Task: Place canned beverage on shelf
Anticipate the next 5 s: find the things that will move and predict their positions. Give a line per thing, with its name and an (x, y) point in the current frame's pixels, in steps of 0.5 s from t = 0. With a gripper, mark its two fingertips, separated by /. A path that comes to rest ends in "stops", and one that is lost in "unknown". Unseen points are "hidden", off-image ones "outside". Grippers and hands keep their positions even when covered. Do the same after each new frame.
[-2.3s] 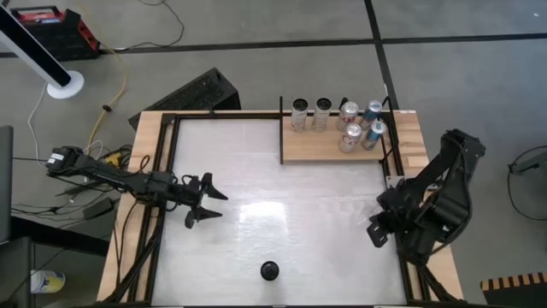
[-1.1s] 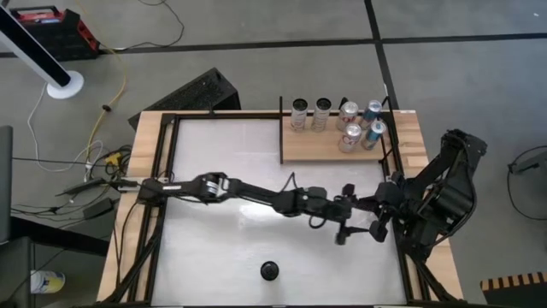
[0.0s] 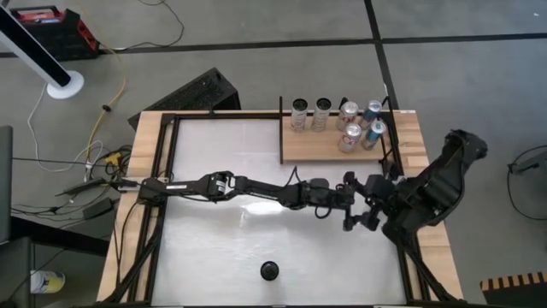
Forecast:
robot's left gripper: (376, 192)/(376, 215) (361, 196)/(359, 218) (326, 179)/(323, 196) (276, 169)/(277, 179) (251, 177)/(252, 186) (254, 178)/(254, 187) (255, 175)/(256, 184) stops
robot's right gripper: (356, 188)/(356, 187) (364, 186)/(364, 185) (368, 177)/(369, 177) (376, 202)/(376, 202) (383, 213)/(386, 211) (378, 215)/(390, 204) (374, 214)/(378, 198) (380, 222)/(379, 206) (374, 205)/(383, 195) (395, 219)/(410, 215) (395, 207)/(409, 205)

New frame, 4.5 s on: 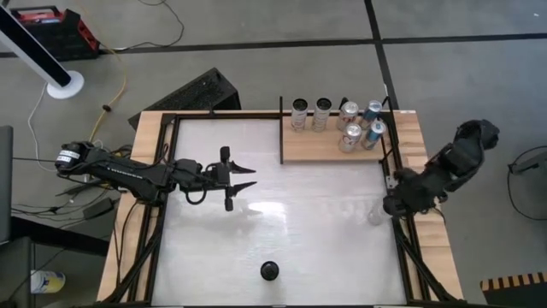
white slim can with black lid: (382, 213) (382, 213) (382, 213) (382, 213) (382, 213) (382, 213) (382, 213) (382, 213) (377, 209) (355, 189) (334, 167)
robot's right gripper: (395, 219)/(410, 215) (395, 207)/(409, 205) (392, 204)/(405, 202) (389, 208)/(403, 204) (388, 209)/(400, 202) (386, 209)/(402, 202) (382, 213)/(399, 205) (381, 213)/(399, 204) (386, 212)/(400, 204) (366, 206)/(378, 196) (341, 171)/(350, 159)

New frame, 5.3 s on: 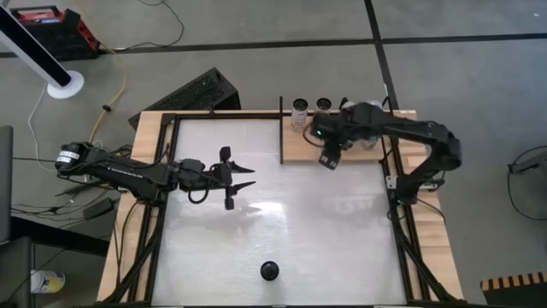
robot's right gripper: (330, 154)/(338, 141) (329, 142)/(333, 129) (328, 138)/(331, 124) stops

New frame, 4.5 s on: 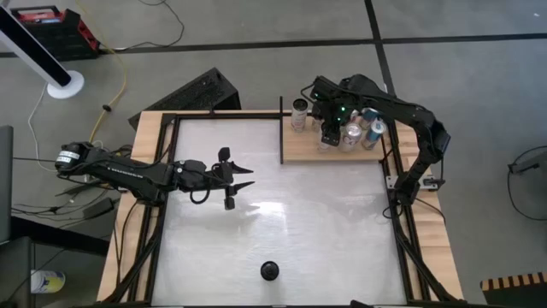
robot's left gripper: (254, 172)/(255, 180) (254, 172)/(255, 180) (254, 172)/(255, 180) (254, 172)/(255, 181) (254, 172)/(255, 181) (255, 201)/(252, 210) (252, 252)/(247, 262) (271, 271)/(262, 288) (285, 261)/(273, 286) (279, 259)/(268, 283) (279, 261)/(268, 281)
robot's right gripper: (328, 138)/(332, 124) (327, 138)/(332, 124) (327, 138)/(331, 123) (331, 140)/(336, 125) (339, 137)/(346, 122) (335, 162)/(341, 143) (325, 196)/(333, 176) (316, 205)/(324, 188) (317, 203)/(324, 185) (315, 198)/(323, 181) (315, 198)/(323, 181)

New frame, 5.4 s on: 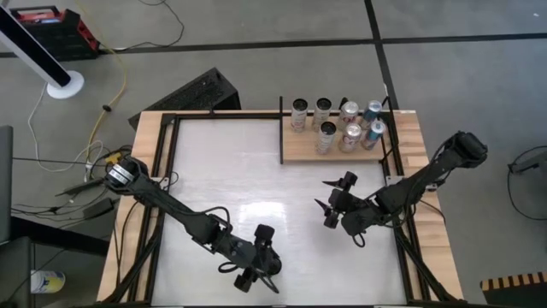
white slim can with black lid: (272, 266) (245, 207) (236, 182) (239, 178) stops
robot's left gripper: (279, 260)/(272, 276) (259, 193)/(267, 208) (229, 166)/(242, 173) (234, 162)/(247, 168) (236, 169)/(249, 174) (235, 167)/(250, 174) (235, 165)/(250, 174) (232, 159)/(247, 168) (235, 165)/(238, 183) (239, 166)/(237, 185) (243, 160)/(240, 178)

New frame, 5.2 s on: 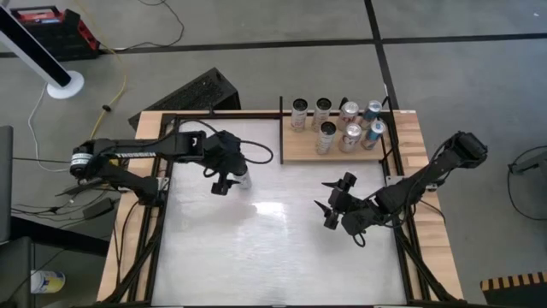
robot's left gripper: (245, 163)/(241, 180) (246, 162)/(242, 179) (244, 160)/(241, 177) (247, 162)/(243, 179) (245, 163)/(243, 177) (240, 154)/(247, 166) (240, 154)/(247, 166) (240, 154)/(247, 168) (242, 156)/(249, 170) (248, 157)/(250, 174) (243, 154)/(245, 171)

